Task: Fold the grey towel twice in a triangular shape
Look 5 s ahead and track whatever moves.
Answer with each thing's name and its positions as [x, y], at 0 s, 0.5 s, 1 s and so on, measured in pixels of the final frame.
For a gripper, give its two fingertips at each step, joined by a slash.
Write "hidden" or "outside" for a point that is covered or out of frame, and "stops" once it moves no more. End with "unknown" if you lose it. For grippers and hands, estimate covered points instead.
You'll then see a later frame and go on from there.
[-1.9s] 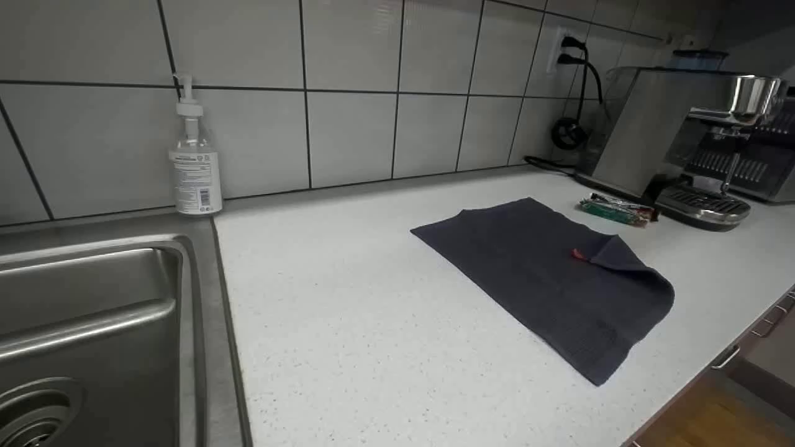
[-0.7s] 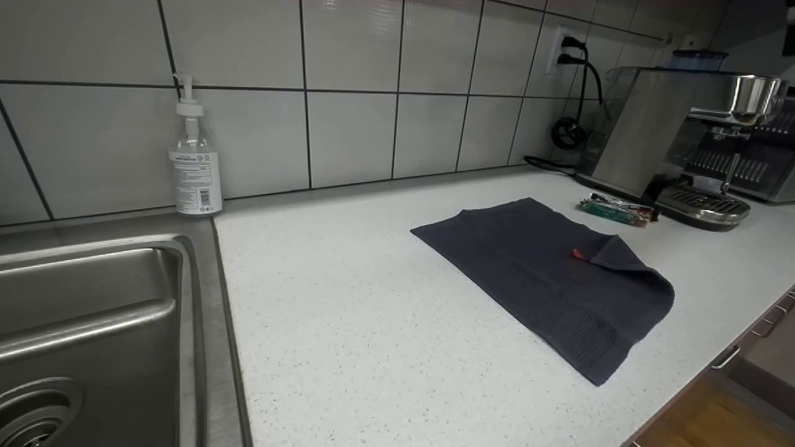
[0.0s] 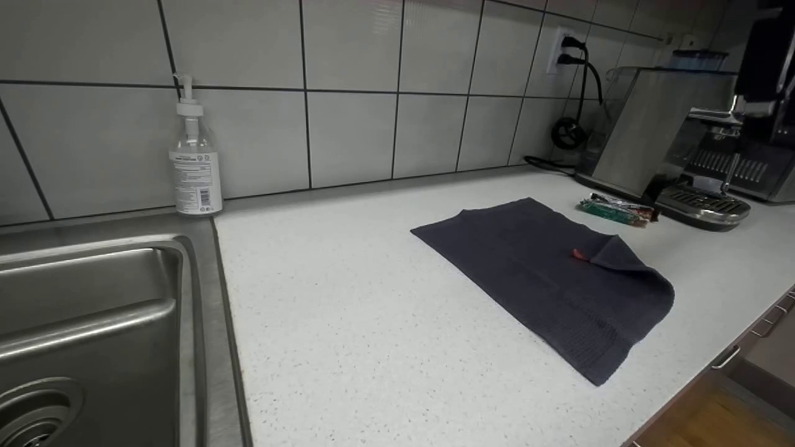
gripper: [793, 125]/[759, 141] [752, 165]/[715, 184] [718, 193]/[673, 212] [704, 212]/[656, 232] [709, 229]/[661, 253] [706, 245]/[660, 272] [688, 249]/[644, 277] [679, 253]/[636, 282] [680, 254]/[637, 282] [681, 254]/[639, 282] [668, 268]/[648, 281]

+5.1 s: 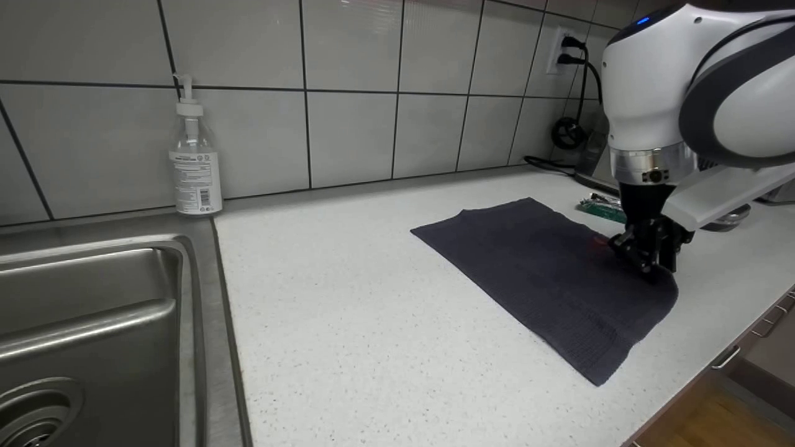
dark grey towel: [556, 272] [558, 272] [557, 272] [555, 272] [552, 272] [548, 272] [543, 271] [538, 270] [532, 268] [527, 267] [524, 266]
gripper: [666, 269]/[650, 280] [659, 275]/[657, 276] [654, 270]/[653, 271] [636, 257]/[634, 258] [606, 248]/[605, 249] [582, 238]/[581, 239] [556, 226]/[555, 226] [528, 220]/[527, 220] [508, 217]/[506, 217] [490, 214]/[489, 215] [479, 212]/[478, 212]

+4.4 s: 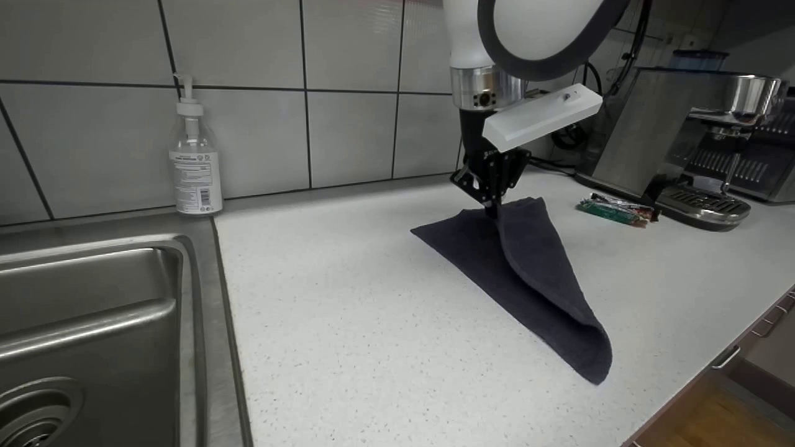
gripper: [493, 215]/[492, 215] [480, 212]/[479, 213] [474, 214]/[473, 215] [471, 222]/[469, 223] [476, 221]/[463, 230] [486, 209]/[451, 231] [503, 208]/[462, 231] [531, 211]/[489, 231] [554, 212]/[509, 228] [573, 211]/[526, 222] [584, 210]/[535, 216]

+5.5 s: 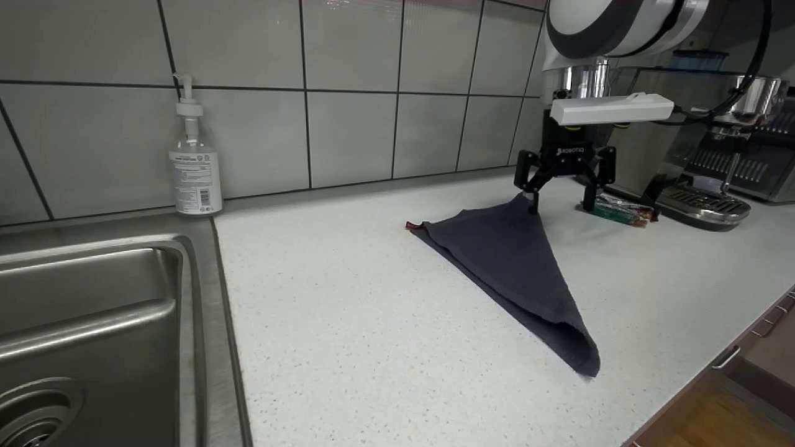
gripper: [586, 210]/[536, 215] [581, 210]/[530, 212] [571, 208]/[522, 208] [562, 205]/[516, 204] [550, 202]/[508, 199] [542, 200]/[501, 197] [542, 198]/[502, 195] [535, 199]/[505, 197] [523, 200]/[516, 200] [520, 199]/[519, 199] [518, 191]/[517, 191]

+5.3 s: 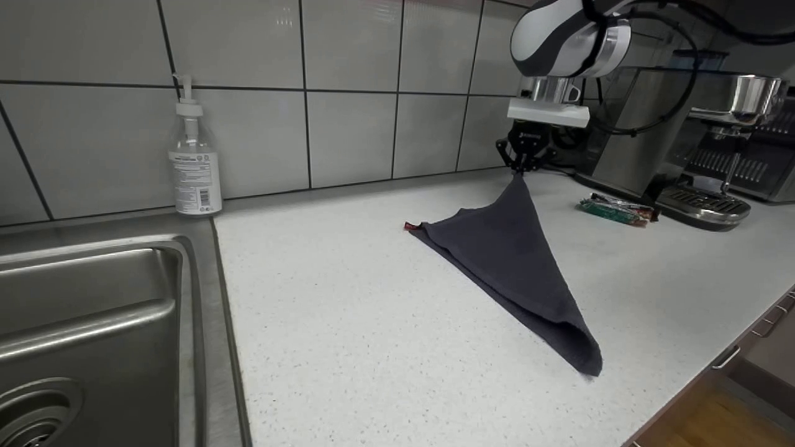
gripper: [517, 186]/[516, 186] [518, 185]/[517, 184] [524, 184]/[523, 184] [536, 184]/[535, 184] [549, 185]/[548, 185] [555, 188]/[554, 188] [553, 188]/[552, 188] [549, 191]/[548, 191] [555, 198]/[554, 198] [565, 206]/[564, 206] [572, 216]/[570, 216]

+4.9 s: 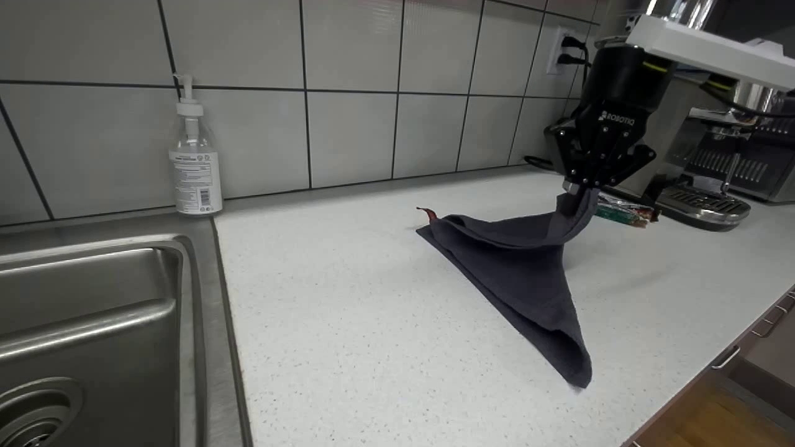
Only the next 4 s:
gripper: [571, 214]/[570, 214] [572, 229]/[571, 229] [571, 238]/[569, 238] [570, 242]/[569, 242] [581, 247]/[560, 245] [600, 242]/[544, 237] [607, 235]/[546, 230] [615, 226]/[557, 221] [620, 225]/[563, 220]

